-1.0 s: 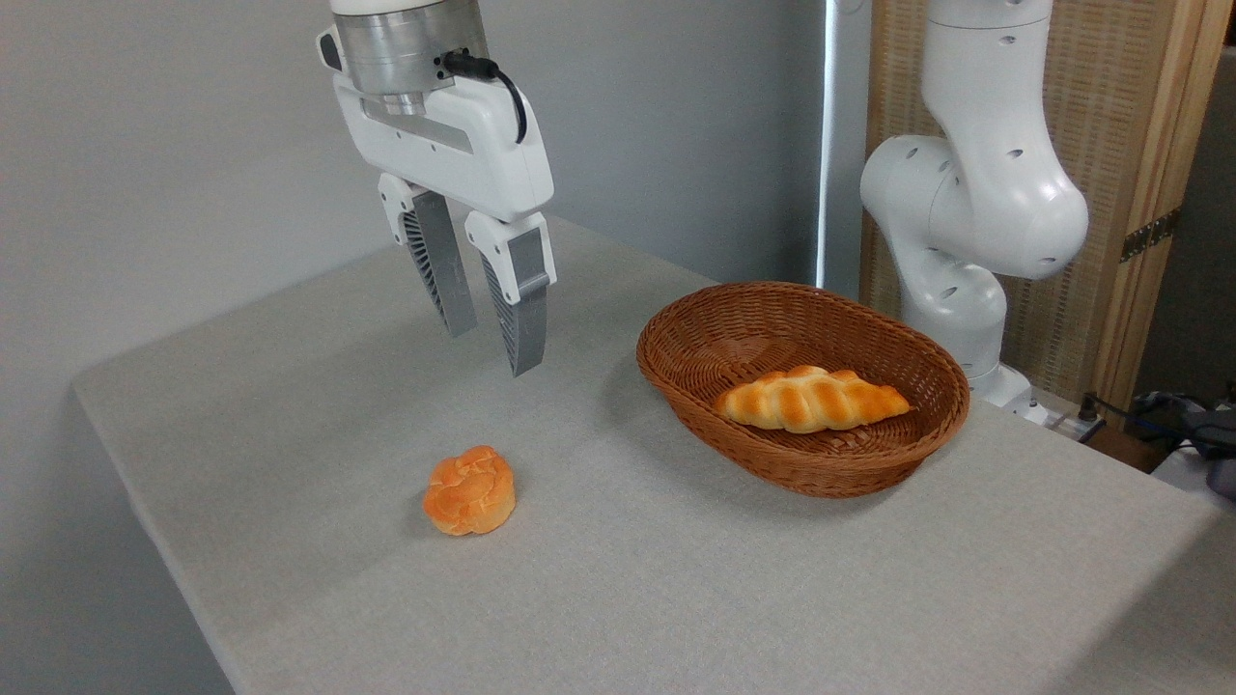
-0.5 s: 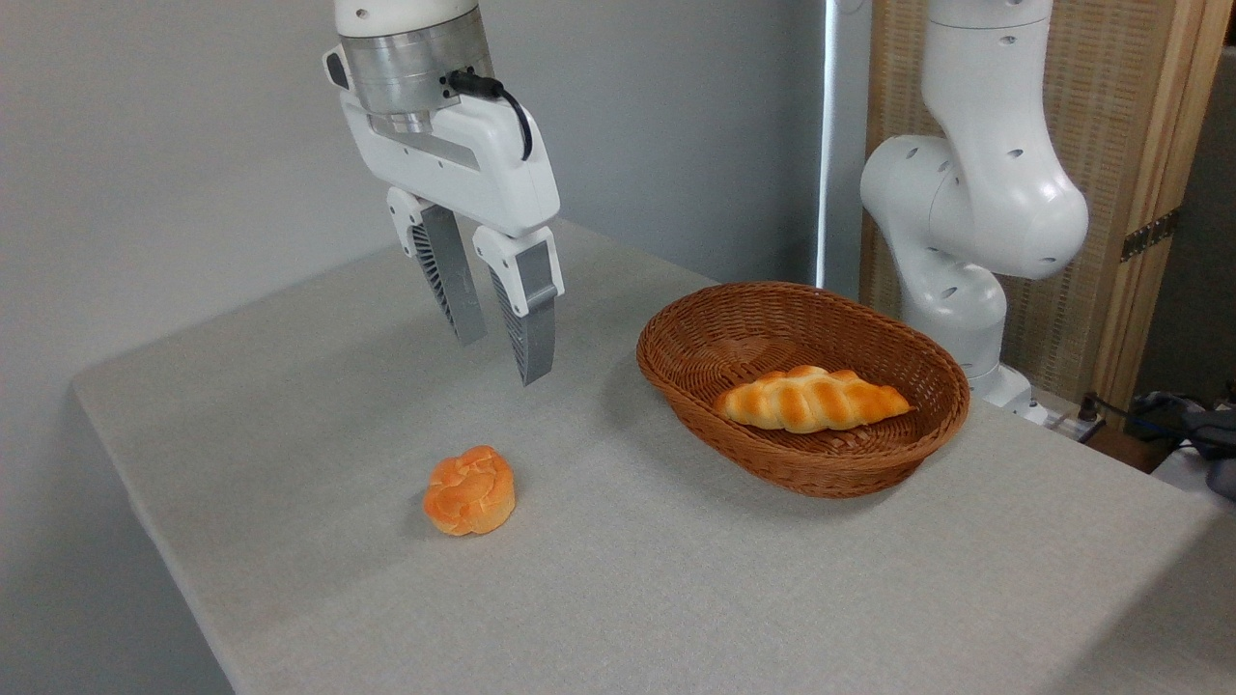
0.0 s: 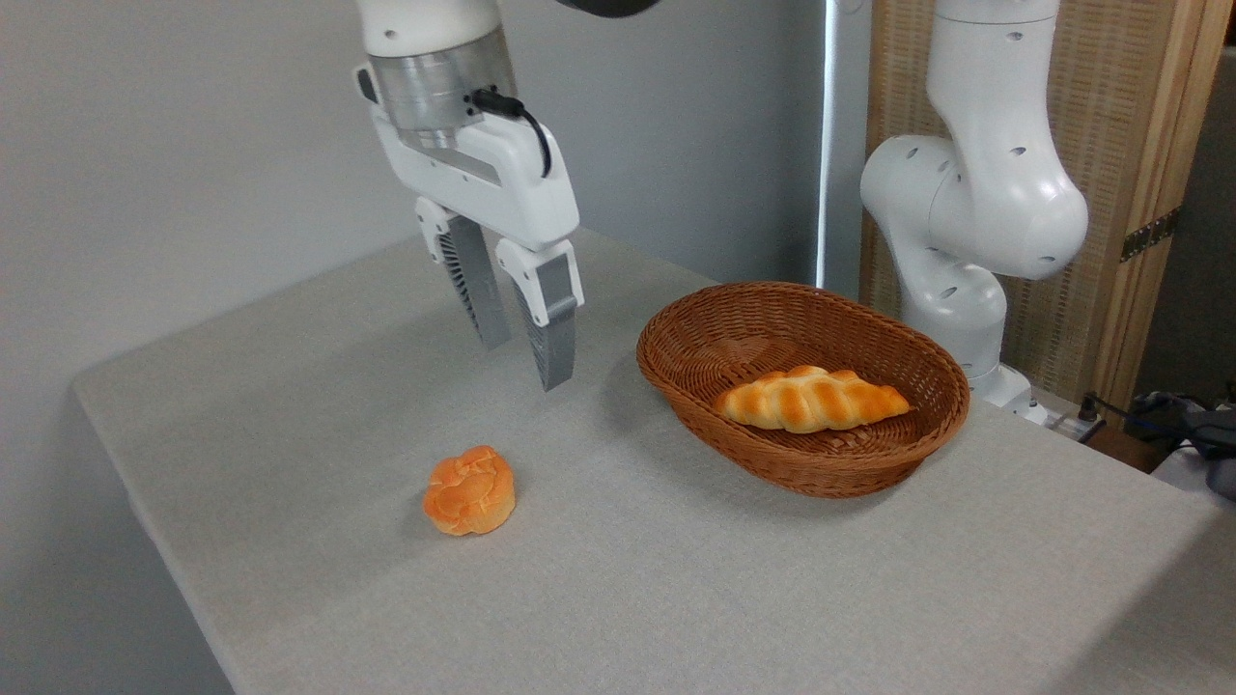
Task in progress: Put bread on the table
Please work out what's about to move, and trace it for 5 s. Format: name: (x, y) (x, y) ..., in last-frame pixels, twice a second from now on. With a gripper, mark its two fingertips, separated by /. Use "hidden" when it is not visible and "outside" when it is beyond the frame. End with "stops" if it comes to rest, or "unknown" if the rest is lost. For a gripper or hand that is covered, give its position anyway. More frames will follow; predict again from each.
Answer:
long croissant bread: (811, 400) (811, 400) (811, 400) (811, 400) (811, 400) (811, 401) (811, 401) (807, 396) (792, 384) (738, 349) (657, 428)
robot gripper: (496, 344)/(556, 384) (678, 305)/(732, 359) (708, 309)/(745, 355) (762, 344)/(790, 389) (782, 363)/(797, 409) (783, 375)/(794, 414) (784, 387)/(791, 420) (780, 380)/(786, 407) (767, 365)/(772, 390) (709, 330)/(715, 351) (627, 411)/(643, 431)

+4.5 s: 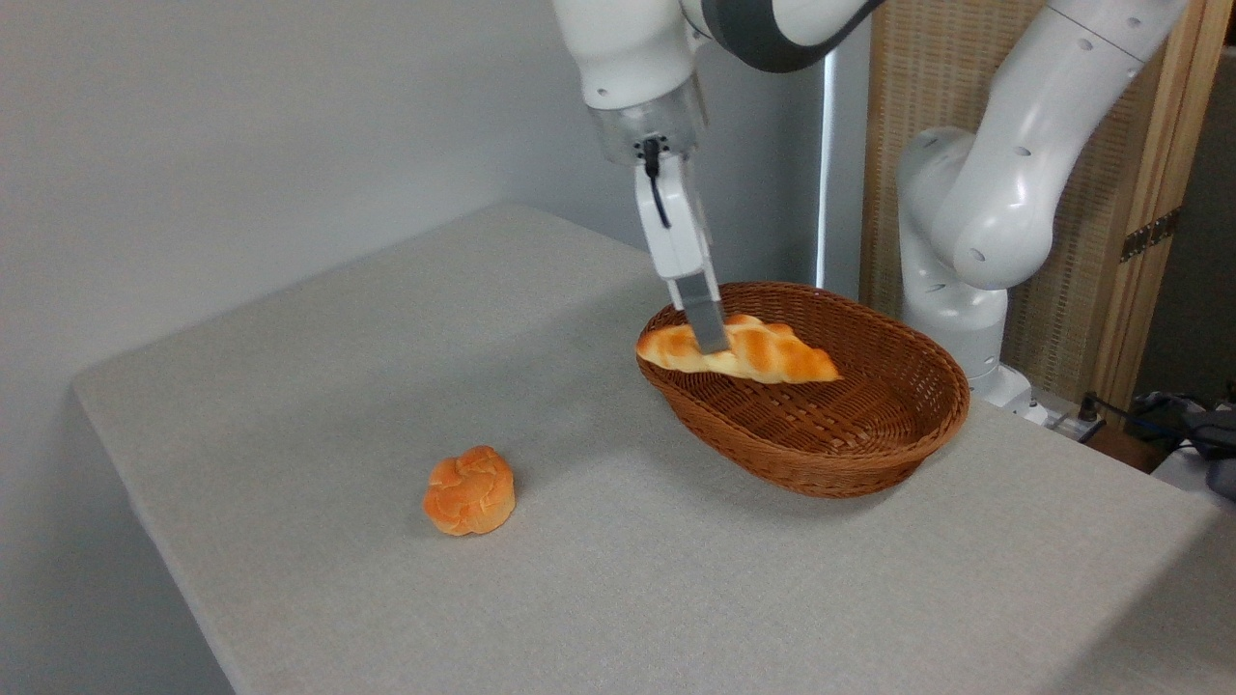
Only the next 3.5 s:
long croissant bread: (738, 349) (657, 428) (577, 507) (558, 558) (535, 595) (525, 610) stops
robot gripper: (709, 330)/(715, 351) (627, 411)/(643, 431) (546, 491)/(571, 511) (523, 543)/(552, 560) (500, 523)/(558, 561) (483, 498)/(552, 548) (469, 376)/(535, 415) (463, 303)/(529, 342)

